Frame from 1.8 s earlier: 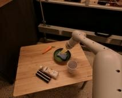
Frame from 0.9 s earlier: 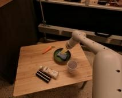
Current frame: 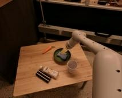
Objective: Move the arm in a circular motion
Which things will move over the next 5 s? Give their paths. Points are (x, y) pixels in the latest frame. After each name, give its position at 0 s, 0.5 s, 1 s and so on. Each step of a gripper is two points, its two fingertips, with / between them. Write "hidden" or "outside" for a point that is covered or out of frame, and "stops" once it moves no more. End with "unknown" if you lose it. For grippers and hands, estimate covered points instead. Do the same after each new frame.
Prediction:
robot's right gripper: (60, 53)/(66, 47) (61, 53)/(66, 47) (65, 52)/(72, 46) (73, 57)/(80, 50) (68, 58)/(74, 49) (54, 55)/(59, 44) (50, 48)/(56, 39) (57, 49)/(64, 42) (67, 54)/(76, 48) (74, 58)/(83, 50) (66, 58)/(73, 49)

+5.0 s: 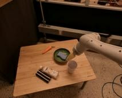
robot's right gripper: (66, 58)/(73, 49) (52, 53)/(57, 43) (47, 45)/(53, 37) (54, 45)/(61, 39) (66, 48)/(74, 43) (74, 55)/(82, 48) (66, 61)/(74, 52) (50, 60)/(57, 49) (48, 50)/(53, 40) (59, 48)/(65, 41) (71, 53)/(77, 46)

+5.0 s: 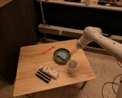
robot's right gripper: (71, 53)/(77, 46) (73, 60)/(79, 51) (60, 60)/(66, 50) (46, 53)/(52, 43) (49, 45)/(55, 37) (59, 47)/(66, 40) (69, 53)/(76, 46) (67, 60)/(73, 51) (53, 57)/(58, 47) (46, 48)/(52, 40) (53, 44)/(59, 39)

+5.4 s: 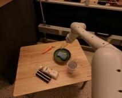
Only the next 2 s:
robot's right gripper: (61, 48)/(69, 43) (65, 56)/(74, 50) (55, 62)/(63, 51) (42, 55)/(48, 44) (42, 48)/(48, 39)

